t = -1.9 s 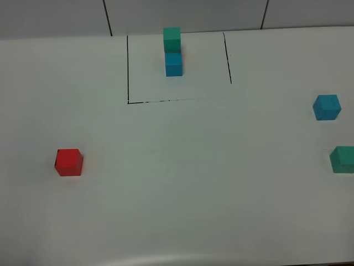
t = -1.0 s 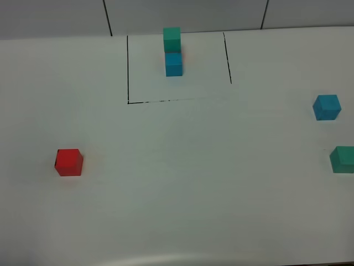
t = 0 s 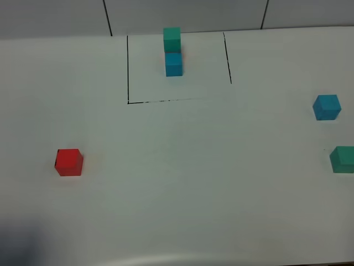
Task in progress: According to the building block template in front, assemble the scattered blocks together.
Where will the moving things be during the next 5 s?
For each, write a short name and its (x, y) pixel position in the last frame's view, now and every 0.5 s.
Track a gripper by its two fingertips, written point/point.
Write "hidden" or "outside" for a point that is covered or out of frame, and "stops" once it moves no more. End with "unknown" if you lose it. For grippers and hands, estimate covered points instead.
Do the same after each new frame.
red cube: (69, 162) (69, 162) (69, 162) (69, 162) (69, 162) (68, 161) (93, 149) (133, 132) (178, 127) (186, 132) (190, 139)
left gripper: outside (4, 135)/(0, 139) (41, 145)/(6, 147) (66, 153)/(14, 155) (80, 164)/(31, 164) (81, 167)/(47, 166) (103, 152)/(80, 155) (143, 132)/(125, 140) (180, 121)/(177, 141) (186, 125)/(185, 146) (190, 131)/(190, 152)

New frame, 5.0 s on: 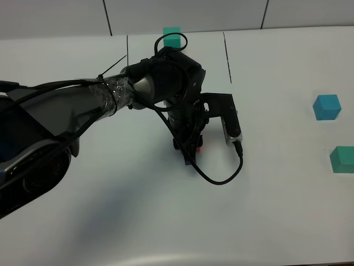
left gripper: (190, 131)/(190, 152) (188, 123)/(188, 153) (187, 115)/(187, 154) (180, 91)/(179, 129) (138, 64)/(129, 88) (58, 65)/(45, 78) (14, 66)/(0, 75) outside outside outside outside

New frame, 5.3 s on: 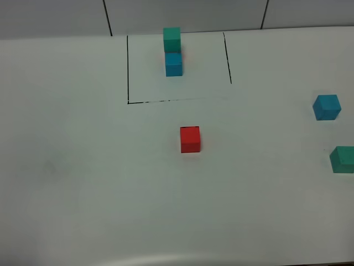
right gripper: outside outside outside outside outside outside (329, 152)/(353, 151) (329, 132)/(353, 130) (321, 118)/(353, 115) (315, 111)/(353, 107) (310, 111)/(352, 107)

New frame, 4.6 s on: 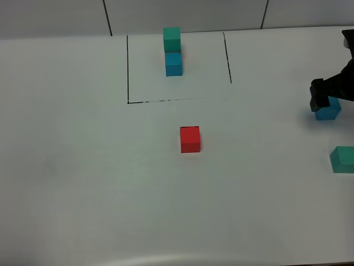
blue cube: (327, 108) (327, 108) (327, 108) (327, 109) (296, 119) (256, 130) (221, 140) (215, 140) (212, 140) (209, 140) (208, 140)
right gripper: (314, 110)/(353, 106) (309, 112)/(352, 108) (309, 114)/(348, 108) (318, 116)/(341, 107) (292, 126)/(305, 114) (257, 138)/(262, 122) (225, 148)/(223, 130) (219, 149)/(218, 130) (216, 149)/(215, 131) (213, 150)/(212, 131) (211, 151)/(210, 125)

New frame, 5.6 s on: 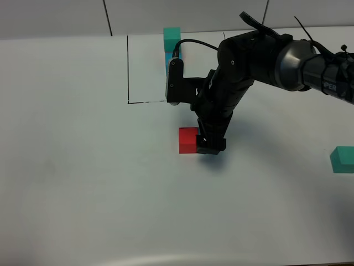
green cube: (345, 160) (345, 160) (345, 160) (345, 160) (345, 160) (345, 160) (344, 157) (274, 132) (219, 125) (195, 128) (191, 129)
right gripper: (207, 152)/(206, 115) (209, 156)/(209, 118) (244, 148)/(244, 112) (304, 143)/(333, 125) (336, 151)/(353, 146) (328, 161)/(353, 156) (336, 161)/(353, 154) (270, 140)/(274, 124) (219, 134)/(217, 115) (196, 137)/(194, 119) (192, 138)/(190, 119)

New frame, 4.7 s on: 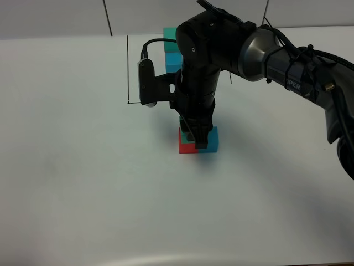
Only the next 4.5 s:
right gripper: (191, 139)/(190, 120) (192, 137)/(190, 119) (190, 136)/(189, 118) (188, 137)/(187, 119) (189, 141)/(188, 122) (189, 141)/(188, 122) (192, 141)/(192, 123) (214, 145)/(219, 130) (236, 148)/(247, 137) (256, 152)/(272, 143)

